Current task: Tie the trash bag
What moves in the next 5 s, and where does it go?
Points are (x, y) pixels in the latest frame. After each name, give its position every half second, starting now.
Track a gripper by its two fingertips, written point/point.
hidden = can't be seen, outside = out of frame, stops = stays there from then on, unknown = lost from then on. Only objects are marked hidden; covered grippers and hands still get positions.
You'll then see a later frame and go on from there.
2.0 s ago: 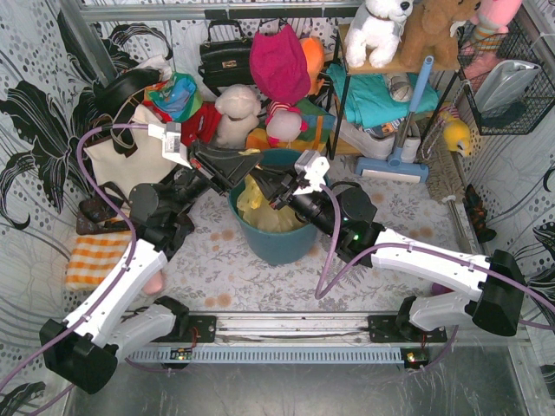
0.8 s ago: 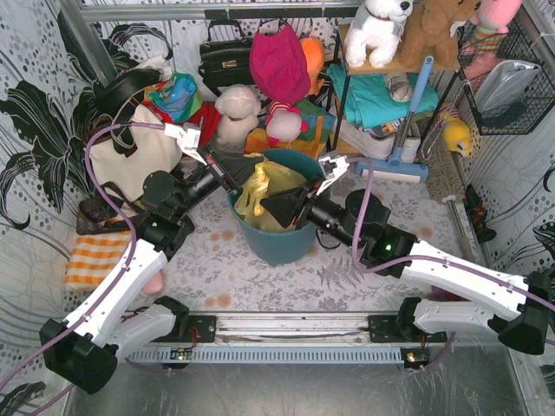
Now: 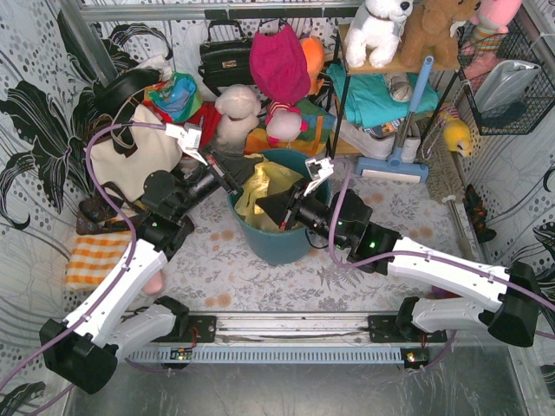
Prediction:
yellow trash bag: (270, 196) (272, 195) (273, 200) (277, 202) (277, 200) (273, 202) (270, 209) (269, 201) (269, 198) (267, 194) (267, 192)
teal plastic bin: (278, 205) (278, 205) (278, 205) (278, 205) (278, 203) (276, 211) (272, 220) (272, 210) stops
robot's left gripper: (262, 156)/(262, 156) (265, 129)/(265, 129) (271, 142)/(271, 142) (272, 148)/(272, 148) (275, 149)/(275, 149) (280, 110)/(280, 110) (283, 137)/(283, 137) (282, 101)/(282, 101) (282, 128)/(282, 128) (281, 104)/(281, 104) (283, 111)/(283, 111)
robot's right gripper: (257, 199)/(257, 199) (266, 211)/(266, 211) (259, 251)/(259, 251) (257, 278)/(257, 278) (261, 282)/(261, 282) (257, 267)/(257, 267) (259, 272)/(259, 272) (256, 255)/(256, 255) (257, 260)/(257, 260) (254, 257)/(254, 257) (248, 252)/(248, 252)

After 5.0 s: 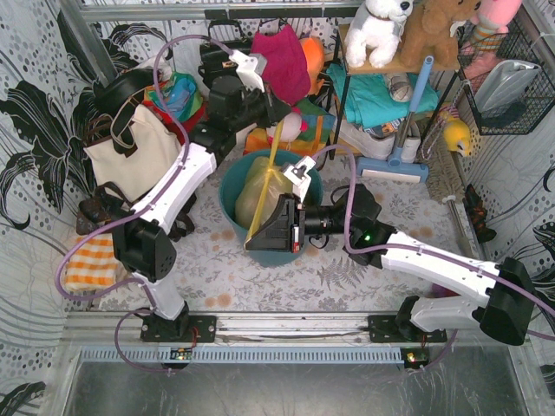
robot's left gripper: (283, 102)/(283, 102) (284, 126)/(284, 126) (279, 95)/(279, 95) (277, 125)/(277, 125) (264, 92)/(264, 92) (264, 78)/(264, 78) (256, 96)/(271, 107) (192, 106)/(224, 106) (158, 188)/(186, 172) (165, 212)/(193, 202) (169, 199)/(197, 192)
robot's right gripper: (245, 248)/(245, 248) (251, 258)/(251, 258) (247, 252)/(247, 252) (252, 261)/(252, 261) (247, 214)/(247, 214) (252, 105)/(252, 105) (269, 139)/(274, 135) (332, 129)/(360, 125) (382, 169)/(415, 174) (400, 209)/(429, 217) (392, 203)/(422, 208)

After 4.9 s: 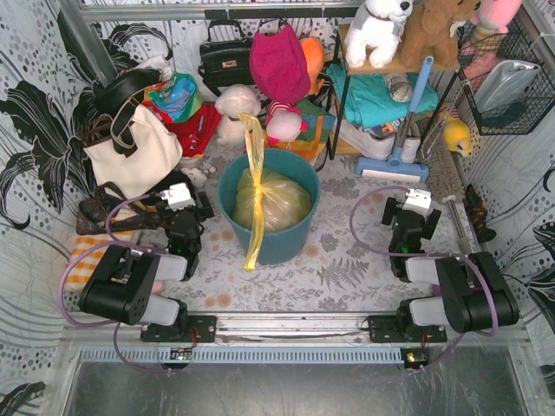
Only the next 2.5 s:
robot's right gripper: (398, 207)/(427, 215) (385, 199)/(415, 201) stops

